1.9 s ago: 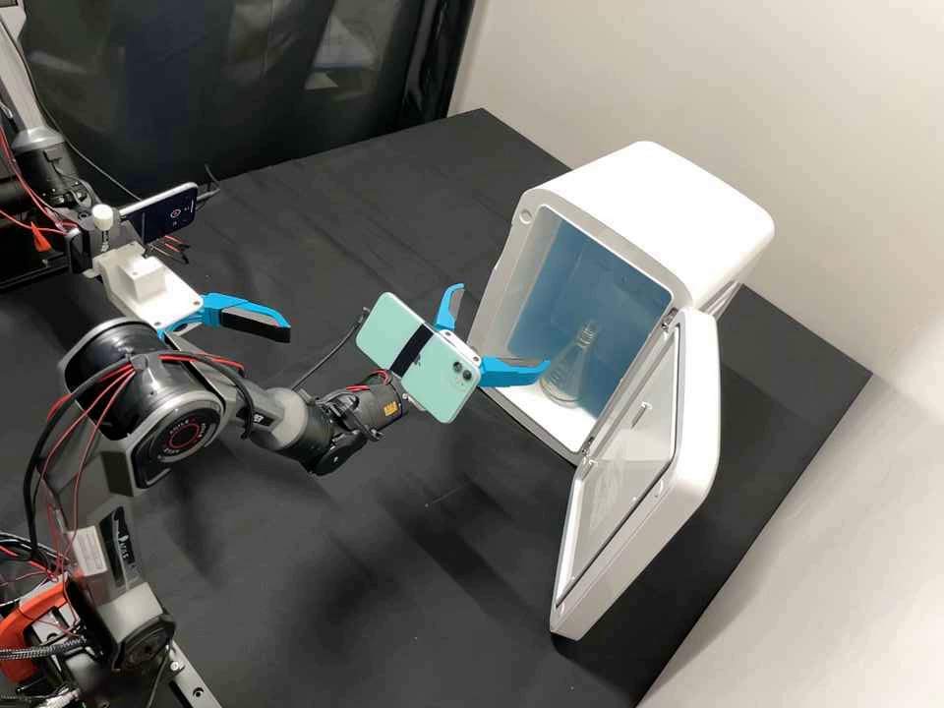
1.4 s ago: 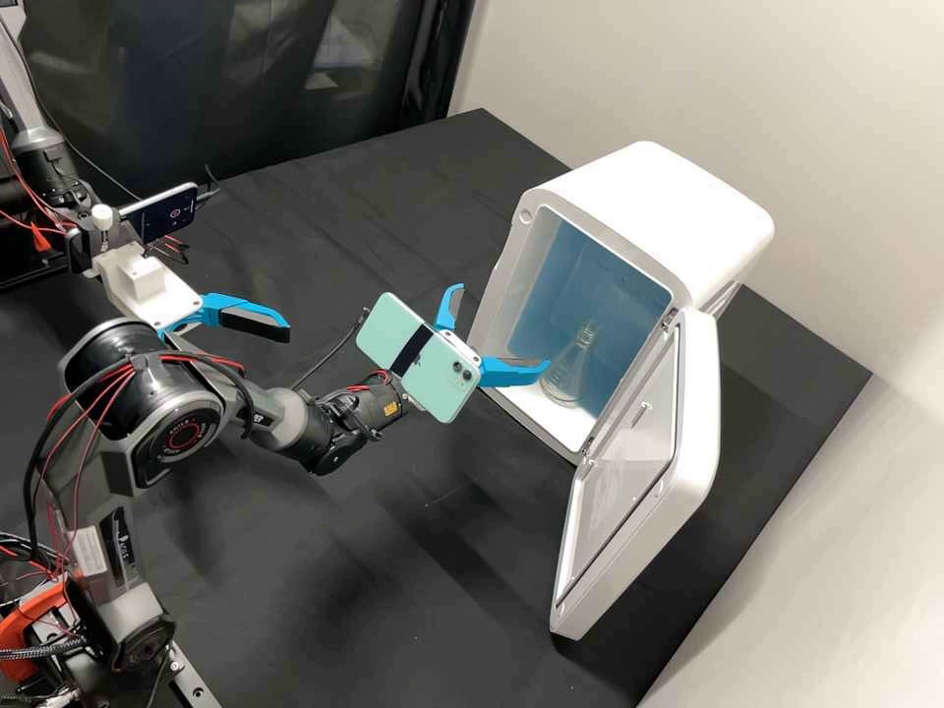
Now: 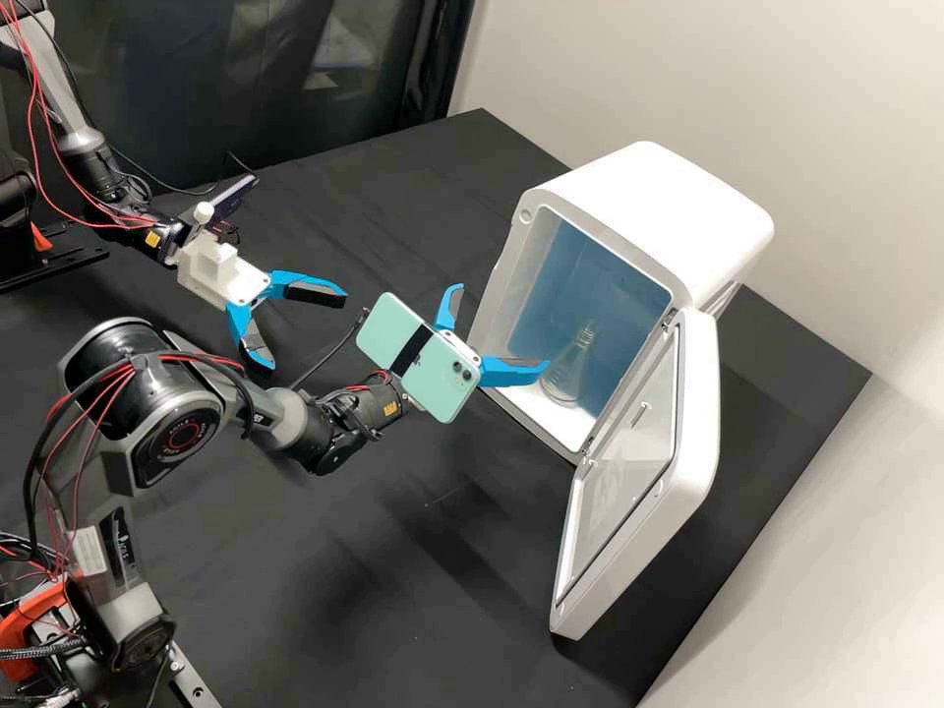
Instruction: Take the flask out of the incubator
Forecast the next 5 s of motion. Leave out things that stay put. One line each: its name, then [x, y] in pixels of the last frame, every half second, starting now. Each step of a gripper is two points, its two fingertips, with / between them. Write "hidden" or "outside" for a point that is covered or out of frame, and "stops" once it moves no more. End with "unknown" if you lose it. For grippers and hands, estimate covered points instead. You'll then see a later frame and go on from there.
robot's left gripper: [263, 363]/[335, 294] [288, 347]/[346, 279] [290, 345]/[347, 276] [288, 347]/[347, 278] [288, 346]/[347, 278] [291, 343]/[348, 276] [291, 343]/[348, 276] [291, 341]/[348, 273] stops
robot's right gripper: [501, 359] [501, 359] [501, 358] [526, 377] [534, 383] [546, 388] [549, 396] [554, 402] [555, 407] [544, 404] [558, 402]

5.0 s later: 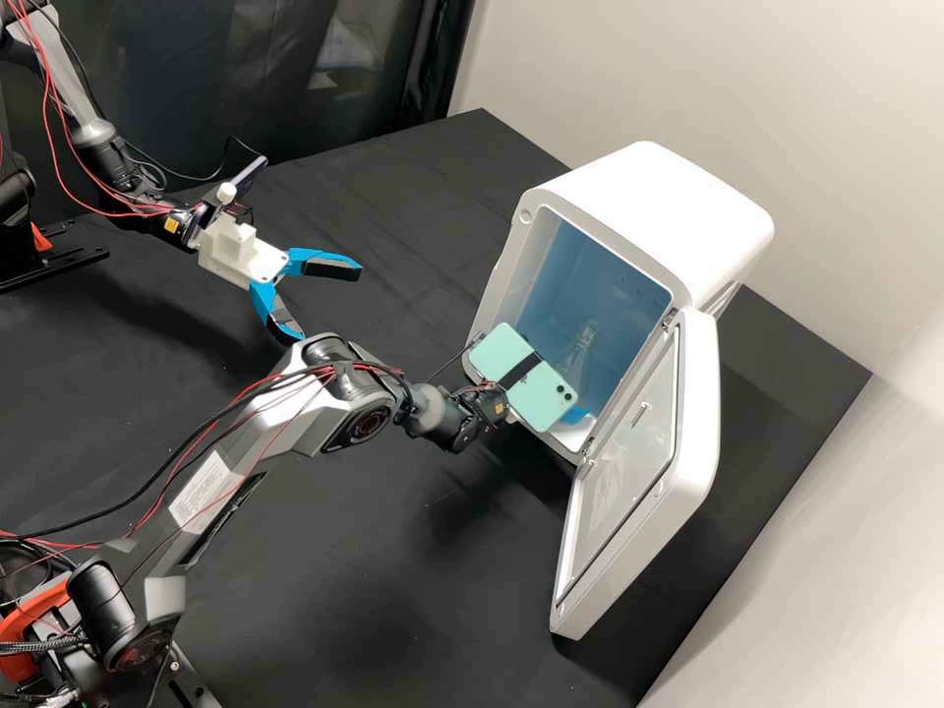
clear glass conical flask: [568, 367] [568, 367] [568, 367] [568, 367] [568, 367] [569, 367] [569, 367] [573, 367] [574, 368] [582, 376] [591, 364]
robot's right gripper: [557, 402] [576, 406] [579, 402] [583, 396] [586, 393] [585, 392] [585, 392] [584, 392] [585, 392] [593, 400] [612, 384]

